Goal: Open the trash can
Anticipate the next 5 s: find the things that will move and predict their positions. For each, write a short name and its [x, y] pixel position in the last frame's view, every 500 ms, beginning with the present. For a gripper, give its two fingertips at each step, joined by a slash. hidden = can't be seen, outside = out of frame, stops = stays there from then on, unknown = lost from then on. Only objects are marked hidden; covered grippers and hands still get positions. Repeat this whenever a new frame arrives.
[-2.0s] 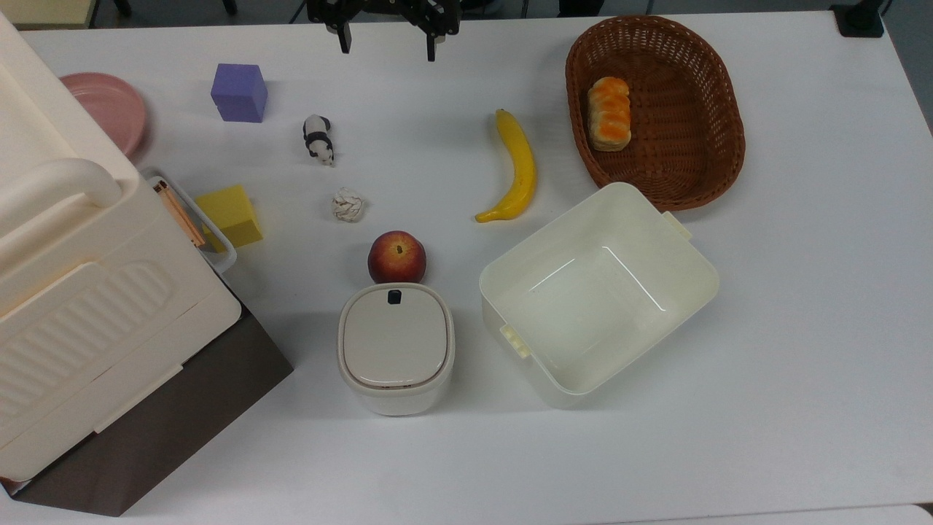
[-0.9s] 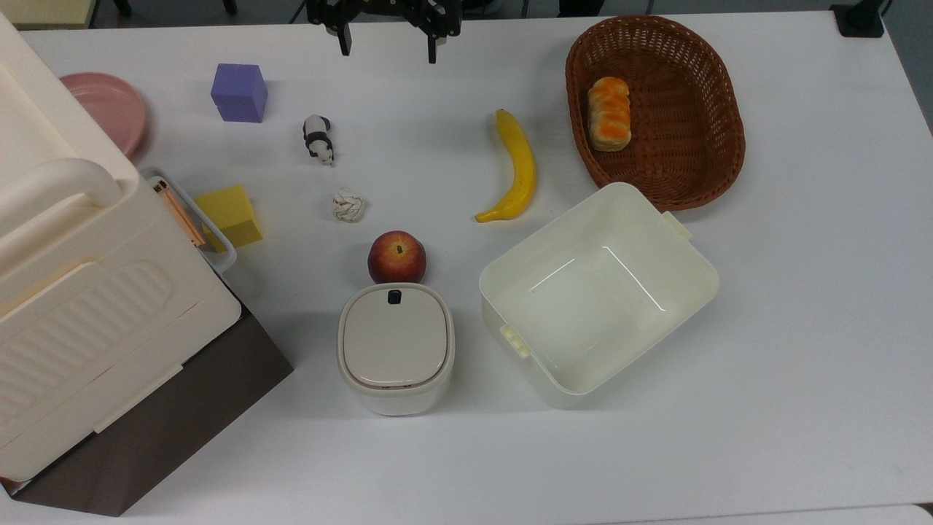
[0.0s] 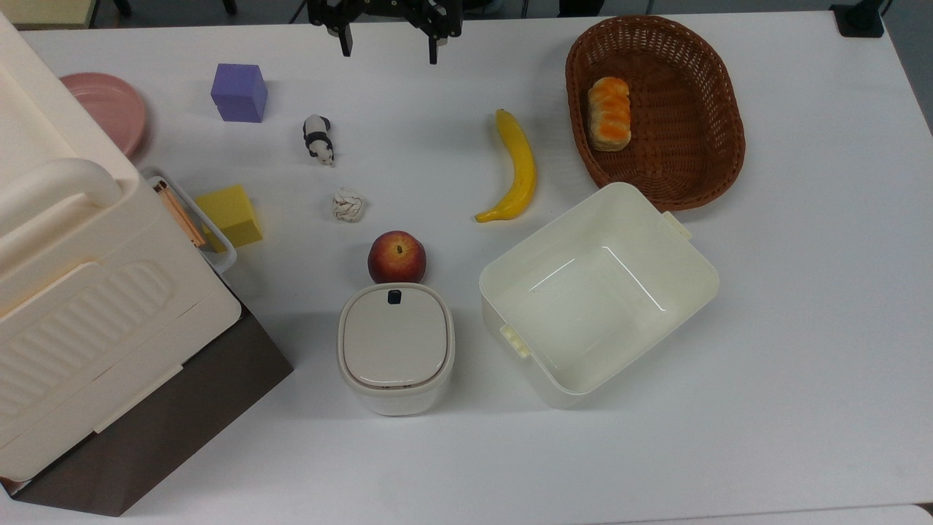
gripper: [353, 53]/[431, 60] [357, 57]/[428, 64] [391, 69]/[396, 69] [392, 89]/[393, 89] [392, 183]/[393, 183] [387, 252]/[387, 252] [383, 276]/[385, 276] [394, 286]/[395, 287] [395, 289]/[396, 289] [391, 299]/[393, 299] [386, 301]/[387, 301]

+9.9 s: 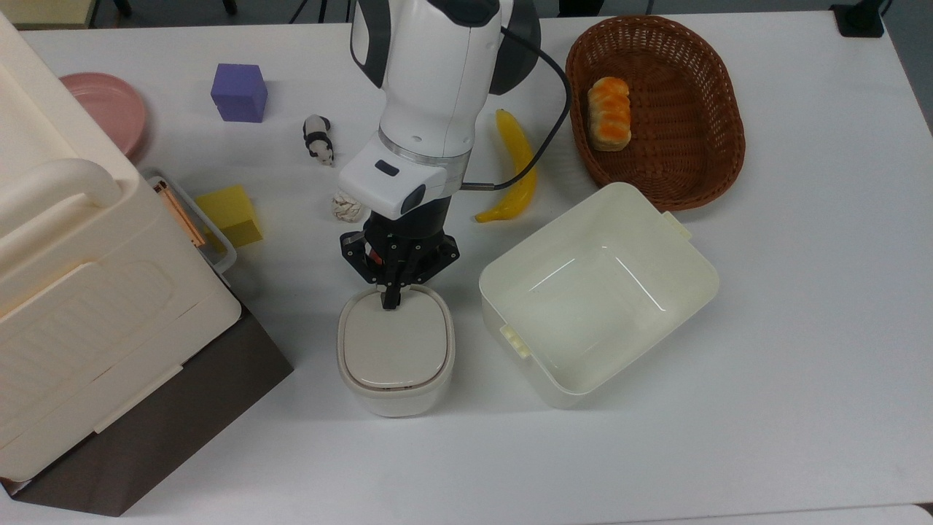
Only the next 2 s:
gripper: [388, 306]/[389, 306] [385, 294]/[386, 294] [388, 200]/[390, 200] [361, 79]/[428, 85] [308, 42]/[393, 54]

